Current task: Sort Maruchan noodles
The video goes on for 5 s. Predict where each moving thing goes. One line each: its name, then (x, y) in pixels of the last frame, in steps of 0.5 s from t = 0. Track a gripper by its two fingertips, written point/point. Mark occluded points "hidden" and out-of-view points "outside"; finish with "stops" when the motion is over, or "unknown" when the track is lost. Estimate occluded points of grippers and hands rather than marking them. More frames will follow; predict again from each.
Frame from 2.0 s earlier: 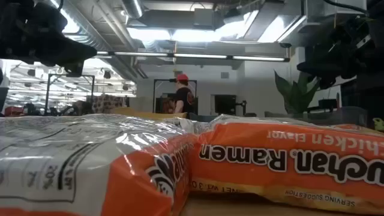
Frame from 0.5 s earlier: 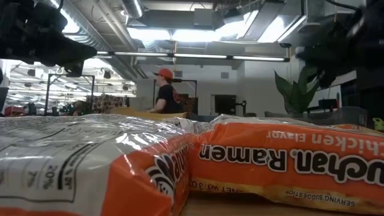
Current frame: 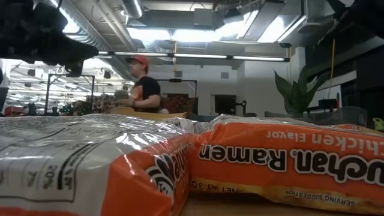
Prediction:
orange and white ramen packet with nutrition label: (90, 168) (90, 168) (90, 168) (90, 168) (90, 168) (90, 168) (91, 168) (95, 167) stops
robot's left gripper: (99, 50)/(99, 50) outside outside outside outside outside outside outside (126, 3)/outside stops
robot's right gripper: outside outside (273, 14)/(273, 31) (350, 60)/(360, 72) (352, 81)/outside (342, 105)/(372, 111) (369, 123)/(380, 122) (299, 102)/(317, 117) (306, 115)/(327, 126) (299, 128)/(318, 145) (303, 132)/(305, 133)

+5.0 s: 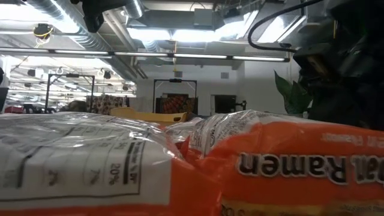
orange and white ramen packet with nutrition label: (98, 167) (85, 167) stops
orange and yellow ramen packet: hidden (294, 131) (265, 123) hidden hidden hidden hidden (240, 132) (237, 110) (251, 78) (278, 78)
dark red beef ramen packet: (201, 142) (183, 143) (181, 143) (183, 143) (182, 142) (180, 142) (179, 142) (162, 143) stops
robot's left gripper: (127, 4)/outside (127, 4)/outside (127, 4)/outside (132, 15)/(132, 1) (171, 34)/(171, 13) (177, 42)/(178, 22) (177, 42)/(178, 22) (178, 40)/(178, 20) (180, 33)/(180, 12) stops
robot's right gripper: (303, 132)/(305, 133) (286, 107)/(286, 107) (237, 62)/(237, 62) (282, 81)/(291, 88) (281, 87)/(315, 110) (263, 116)/(295, 140) (257, 120)/(270, 132) (253, 112)/(254, 112) (249, 71)/(249, 71) (260, 47)/(260, 47) (291, 55)/(291, 55)

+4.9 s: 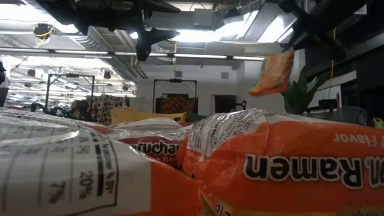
orange chicken ramen packet: (291, 165) (291, 165) (291, 165) (291, 165) (291, 165) (291, 165) (291, 165) (291, 165) (291, 165) (285, 165) (275, 166)
orange and yellow ramen packet: (273, 74) (291, 90) (306, 104) (303, 107) hidden hidden hidden hidden hidden hidden hidden
robot's left gripper: (180, 33)/(180, 12) (180, 35)/(180, 15) (179, 38)/(180, 19) (179, 39)/(181, 21) (179, 39)/(181, 21) (179, 33)/(179, 13) (161, 12)/outside (153, 3)/outside outside (143, 5)/outside (146, 5)/outside
robot's right gripper: (282, 50)/(282, 50) (301, 69)/(301, 69) (302, 78)/(302, 78) (298, 83)/(298, 83) (296, 84)/(303, 86) (261, 63)/(272, 71) (317, 60)/(330, 87) (347, 53)/(375, 95) (348, 107)/(373, 151) (338, 122)/(353, 154) (332, 126)/(332, 126)

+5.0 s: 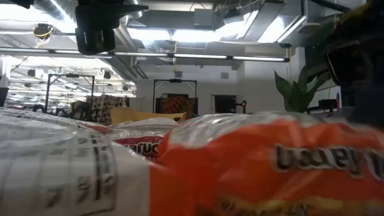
orange chicken ramen packet: (275, 166) (284, 125) (293, 96) (301, 83) (303, 81) (304, 106) (304, 112) (304, 112) (301, 112) (290, 112) (285, 109)
orange and yellow ramen packet: hidden hidden (320, 133) (320, 133) (320, 133) (320, 133) (320, 133) (320, 133) (319, 133) (315, 133) (311, 133)
dark red beef ramen packet: (163, 143) (173, 143) (180, 142) (184, 143) stops
translucent gray plastic bin: (318, 127) (318, 127) (318, 127) (318, 127) (318, 127) (318, 127) (318, 127) (318, 127) (317, 127) (311, 127) (307, 127)
robot's left gripper: (146, 4)/outside (151, 1)/outside (170, 13)/outside (177, 24)/outside (180, 28)/outside (182, 32)/(184, 4) (182, 29)/(183, 1) (182, 29)/(183, 1) (182, 29)/(182, 1) (182, 28)/outside (181, 25)/outside
robot's right gripper: (329, 119)/(329, 120) (281, 41)/(281, 41) (296, 55)/(296, 55) (305, 47)/(305, 47) (300, 50)/(300, 50) (296, 60)/(296, 60) (302, 80)/(307, 81) (307, 92)/(327, 97) (297, 100)/(313, 108) (286, 96)/(287, 96) (273, 82)/(278, 87)

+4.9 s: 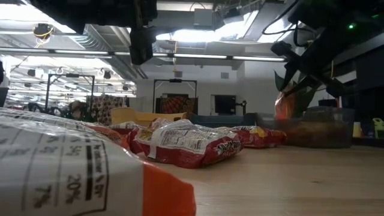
orange chicken ramen packet: (286, 109) (282, 109) (279, 110) (279, 110) (279, 112) (271, 115) (266, 111) stops
orange and yellow ramen packet: (311, 133) (311, 133) (311, 133) (311, 133) (309, 133) (304, 133) stops
translucent gray plastic bin: (307, 127) (307, 127) (307, 127) (307, 127) (305, 127) (299, 127) stops
robot's left gripper: (181, 26)/outside (180, 23)/outside (181, 26)/outside (183, 27)/outside (184, 29)/(184, 1) (184, 29)/(184, 1) (185, 28)/(185, 1) (185, 29)/(186, 2) (186, 30)/(186, 3) (186, 32)/(187, 6) (186, 33)/(188, 8)
robot's right gripper: (278, 88)/(282, 91) (254, 74)/(260, 80) (281, 86)/(283, 87) (276, 105)/(276, 105) (273, 108)/(273, 108) (271, 111)/(271, 111) (267, 89)/(270, 88) (267, 79)/(265, 77) (269, 84)/(262, 85) (266, 100)/(258, 100) (265, 95)/(257, 94)

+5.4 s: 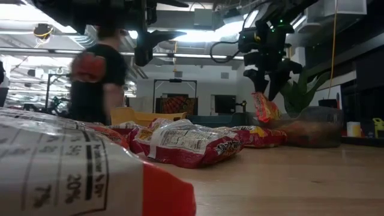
orange chicken ramen packet: (266, 111) (271, 112) (272, 106) (273, 100) (277, 103) (280, 106) (278, 115) stops
robot's left gripper: (186, 33)/(188, 8) (186, 34)/(188, 9) (186, 34)/(188, 9) (186, 34)/(188, 9) (186, 34)/(188, 9) (186, 34)/(188, 9) (186, 34)/(188, 9) (185, 22)/outside outside (48, 56)/(32, 17) outside
robot's right gripper: (269, 98)/(258, 99) (272, 103)/(266, 103) (270, 95)/(270, 95) (270, 86)/(270, 86) (272, 85)/(272, 85) (276, 91)/(275, 90) (275, 92)/(272, 90) (246, 59)/(246, 61) (213, 24)/(211, 33) outside outside/(250, 9)

